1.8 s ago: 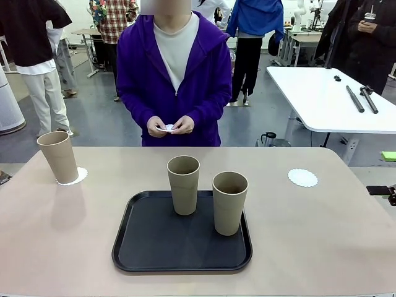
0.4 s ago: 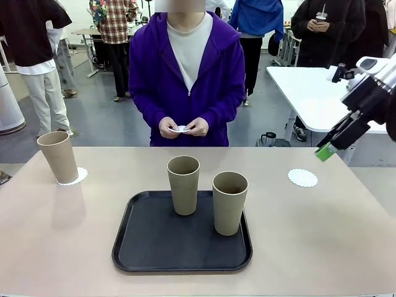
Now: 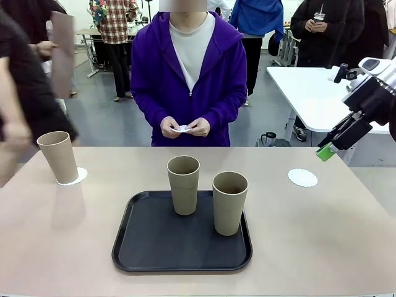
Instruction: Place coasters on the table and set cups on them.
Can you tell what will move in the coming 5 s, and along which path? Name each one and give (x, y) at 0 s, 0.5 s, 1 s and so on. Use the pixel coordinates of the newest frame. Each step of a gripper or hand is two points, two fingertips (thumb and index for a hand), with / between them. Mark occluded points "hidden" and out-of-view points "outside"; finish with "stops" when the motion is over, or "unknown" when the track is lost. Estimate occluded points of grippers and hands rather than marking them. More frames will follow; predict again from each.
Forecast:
robot's right gripper: (322, 149)/(320, 158) (302, 143)/(307, 158) (286, 165)/(294, 179) (270, 182)/(278, 199) (270, 182)/(278, 199) (263, 187)/(272, 205) (248, 186)/(255, 204) (241, 190)/(248, 208) (232, 196)/(241, 215) (224, 200)/(234, 219) (218, 209)/(221, 215)

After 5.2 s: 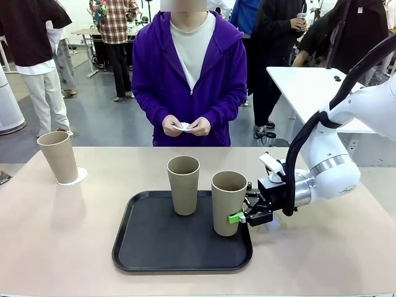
tall beige cup: (228, 202) (241, 177) (249, 109) (261, 103) (303, 85) (338, 76) (340, 76) (340, 76) (330, 112) (322, 134) (312, 144)
robot's right gripper: (220, 202)/(228, 219) (232, 181)/(240, 195) (240, 116)/(248, 125) (241, 117)/(248, 125) (288, 94)/(291, 101) (331, 82)/(330, 86) (334, 82)/(333, 85) (334, 82)/(333, 85) (325, 114)/(325, 119) (317, 136)/(317, 142) (306, 146)/(307, 152)

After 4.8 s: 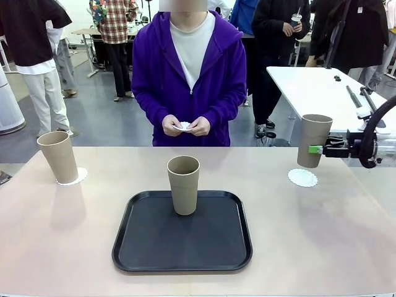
tall beige cup: (314, 140) (310, 148) (310, 148) (311, 149) (311, 152) (309, 156) stops
robot's right gripper: (309, 142)/(310, 148) (305, 151)/(306, 157) (305, 150)/(306, 157) (304, 149)/(307, 159) (304, 153)/(307, 163) (304, 157)/(306, 166) (304, 158)/(307, 169) (308, 162)/(311, 174) (321, 166)/(323, 176) (347, 154)/(339, 159) (352, 136)/(333, 141)

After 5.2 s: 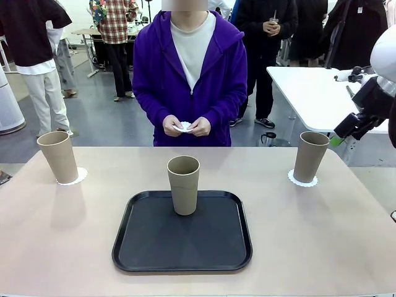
white scalloped coaster: (183, 127) (183, 127) (183, 126) (183, 126) (183, 126) (183, 126) (183, 126) (183, 126) (182, 125) (181, 124) (174, 159)
hand on the left: (182, 127)/(182, 132) (182, 127)/(182, 132) (182, 127)/(182, 132) (181, 127)/(181, 132) (181, 127)/(181, 132) (181, 127)/(181, 132) (181, 127)/(182, 132) (181, 126)/(182, 131) (178, 124)/(180, 129) (175, 122)/(178, 127) (168, 157)/(162, 160)
hand on the right: (189, 128)/(187, 132) (189, 128)/(187, 132) (188, 127)/(187, 132) (188, 127)/(187, 132) (188, 127)/(187, 132) (188, 127)/(187, 132) (188, 127)/(187, 132) (189, 127)/(187, 131) (188, 122)/(189, 128) (187, 117)/(190, 125) (185, 113)/(182, 122)
robot's right gripper: (355, 137)/(334, 143) (356, 137)/(335, 143) (355, 137)/(334, 142) (358, 140)/(336, 145) (387, 167)/(362, 170) (374, 155)/(371, 133) (389, 159)/outside outside outside stops

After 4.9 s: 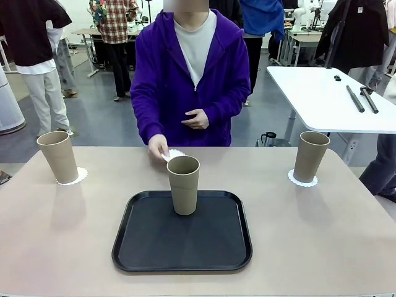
white scalloped coaster: (174, 156) (177, 170) (178, 175) stops
hand on the left: (168, 155)/(162, 158) (169, 162)/(163, 167) (174, 149)/(173, 155) (183, 123)/(188, 129) (184, 124)/(190, 131) (186, 126)/(192, 133) (189, 131)/(193, 138) (191, 139)/(195, 143) (193, 144)/(197, 146) stops
hand on the right: (186, 113)/(182, 122) (185, 113)/(181, 121) (180, 114)/(178, 122) (172, 116)/(174, 124) (175, 118)/(176, 126) (179, 120)/(178, 128) (183, 124)/(181, 133) (185, 133)/(187, 141) (187, 139)/(192, 146) stops
robot's right gripper: outside outside outside outside outside (386, 158)/outside (320, 135)/(314, 133) (296, 146)/(282, 160) (297, 147)/(284, 159) (295, 145)/(283, 158) (242, 146)/(243, 165)

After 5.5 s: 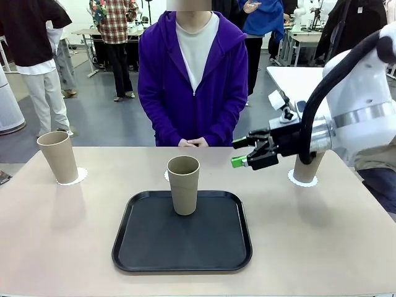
robot's right gripper: (234, 148)/(232, 164) (231, 165)/(228, 180) (231, 164)/(229, 179) (213, 172)/(216, 191) (206, 176)/(208, 193) (204, 177)/(206, 193) (201, 184)/(203, 200) (195, 183)/(197, 200) (188, 187)/(191, 203) (181, 187)/(184, 203) (174, 187)/(176, 202)

